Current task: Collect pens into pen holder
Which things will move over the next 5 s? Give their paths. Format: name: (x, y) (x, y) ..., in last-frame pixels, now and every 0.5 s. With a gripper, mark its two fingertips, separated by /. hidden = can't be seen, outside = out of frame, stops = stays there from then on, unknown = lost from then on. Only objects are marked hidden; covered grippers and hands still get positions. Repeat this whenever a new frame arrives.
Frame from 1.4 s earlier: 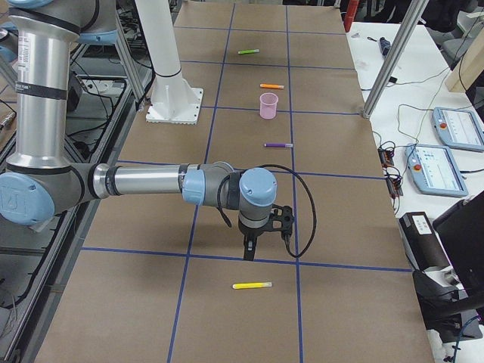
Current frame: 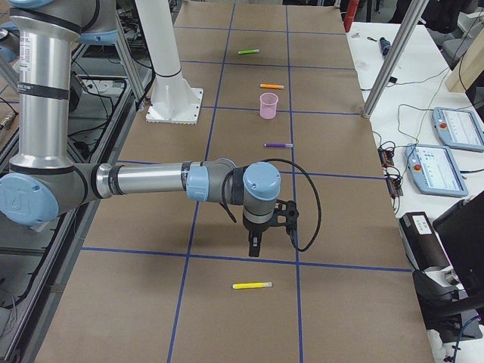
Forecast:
robot's left gripper: outside/(281, 0) (285, 1)/(283, 8) (277, 22)/(279, 28) (260, 32)/(263, 38) (254, 41)/(257, 48) (253, 47)/(256, 55) (253, 48)/(255, 55) stops
robot's right gripper: (255, 225)/(253, 252) (258, 224)/(256, 251) (258, 224)/(256, 251) (259, 223)/(257, 250) (260, 222)/(259, 249) (261, 220)/(260, 247) (262, 219)/(261, 246) (262, 219)/(261, 246) (262, 219)/(262, 246) (263, 219)/(262, 246) (266, 218)/(266, 245)

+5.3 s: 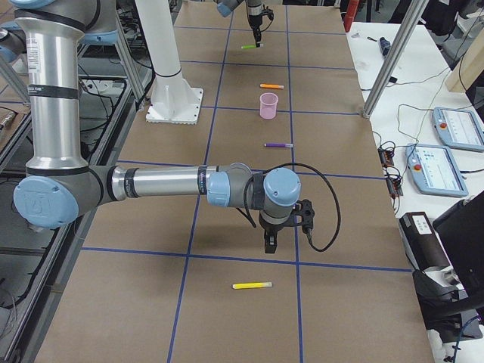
green pen: (252, 46) (273, 38) (287, 34) (296, 32) (298, 39) (298, 49) (297, 55) (296, 58) stops
robot's left gripper: (257, 47)/(258, 48) (279, 38)/(280, 39) (294, 32)/(295, 33) (304, 29)/(304, 30) (307, 35)/(307, 35) (307, 42)/(307, 43) (303, 56)/(302, 57) stops
robot's right gripper: (268, 219)/(268, 246) (273, 240)/(276, 267) (266, 260)/(270, 287) (262, 267)/(265, 292) (261, 266)/(265, 292) (262, 265)/(265, 291) (261, 269)/(265, 295) (260, 272)/(264, 298) (264, 268)/(268, 292) (263, 272)/(266, 292) (262, 276)/(265, 292)

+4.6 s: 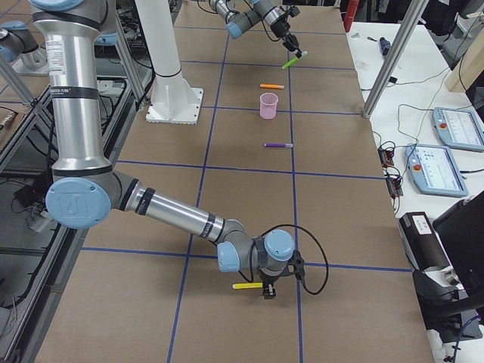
green pen: (295, 60) (295, 60) (295, 60) (295, 62) (292, 67) (282, 76) (279, 84) (276, 91) (275, 94) hidden hidden
yellow pen: (252, 285) (252, 285) (252, 286) (255, 282) (266, 268) (278, 254) (283, 248) (287, 243) (290, 239) (299, 223) (314, 197)
robot's left gripper: (302, 58)/(301, 59) (301, 58)/(301, 59) (301, 58)/(301, 59) (302, 59)/(301, 60) (299, 64)/(298, 65) (288, 74)/(287, 75) (286, 83)/(285, 84) (283, 89)/(282, 90) (281, 92)/(280, 93) (281, 91)/(278, 94) (280, 84)/(274, 90)
robot's right gripper: (263, 273)/(266, 293) (263, 278)/(265, 290) (262, 280)/(263, 290) (263, 282)/(264, 286) (276, 265)/(277, 269) (288, 252)/(289, 256) (297, 242)/(298, 246) (299, 239)/(300, 244) (300, 236)/(301, 241) (306, 225)/(307, 230) (321, 195)/(323, 199)

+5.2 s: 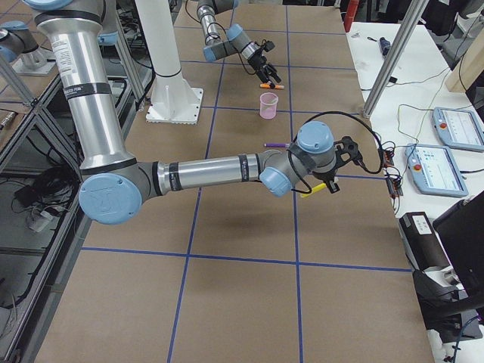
yellow pen: (319, 188) (320, 164) (322, 141) (319, 126) (314, 117) (309, 109) (305, 105) stops
robot's left gripper: (280, 83)/(274, 89) (281, 83)/(276, 88) (287, 77)/(284, 82) (287, 71)/(286, 77) (280, 72)/(279, 80) (281, 78)/(281, 86) (280, 83)/(280, 90) (279, 85)/(278, 90) stops
robot's right gripper: (327, 183)/(329, 187) (339, 156)/(341, 160) (333, 131)/(336, 134) (327, 116)/(329, 120) (320, 103)/(322, 106) (313, 98)/(316, 101) (310, 98)/(313, 100) stops

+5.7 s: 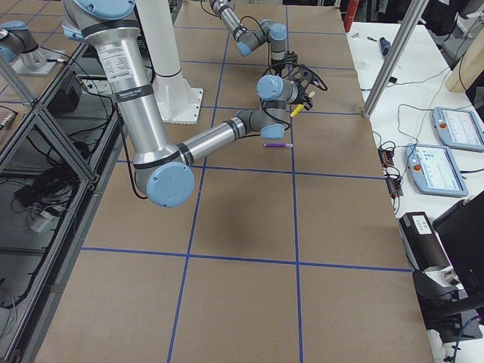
yellow pen: (303, 104) (302, 103) (301, 100) (298, 86) (290, 82) (281, 80) (278, 84) (276, 89) (275, 92) hidden hidden
orange pen: hidden hidden hidden hidden hidden (290, 59) (290, 59) (290, 59) (292, 58) (295, 56) (298, 53)
robot's left gripper: (278, 87)/(278, 90) (278, 86)/(277, 88) (284, 76)/(284, 77) (293, 66)/(293, 67) (297, 62)/(297, 63) (298, 61)/(298, 62) (298, 60)/(298, 62) (298, 61)/(298, 62) (298, 61)/(298, 62) (299, 60)/(299, 61) (305, 54)/(305, 55)
robot's right gripper: (308, 97)/(310, 100) (307, 95)/(310, 98) (307, 93)/(309, 95) (303, 78)/(305, 80) (289, 67)/(291, 70) (285, 73)/(287, 76) (282, 79)/(284, 81) (281, 83)/(282, 85) (279, 83)/(282, 87) (274, 80)/(283, 93) (280, 89)/(288, 101)

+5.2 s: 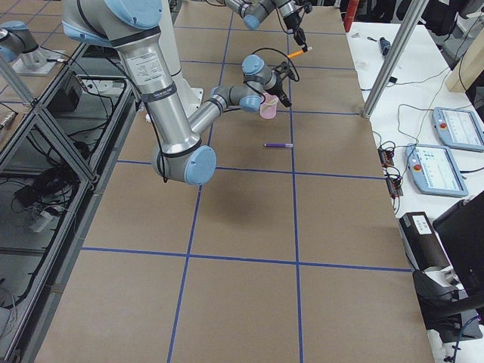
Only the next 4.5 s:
orange pen: (299, 52) (290, 62) (281, 72) (279, 78) (277, 84) (275, 89) hidden hidden hidden hidden
robot's left gripper: (307, 52)/(307, 52) (299, 60)/(299, 61) (287, 68)/(286, 69) (281, 77)/(280, 77) (282, 82)/(282, 83) (282, 86)/(281, 87) (278, 90)/(277, 91) (277, 88)/(274, 91) (279, 79)/(274, 83) (287, 73)/(282, 77)
robot's right gripper: (284, 95)/(292, 108) (287, 117)/(291, 131) (291, 134)/(290, 149) (293, 136)/(291, 150) (292, 136)/(290, 150) (290, 136)/(289, 150) (290, 135)/(289, 150) (289, 135)/(288, 150) (286, 135)/(285, 149) (283, 137)/(283, 150)

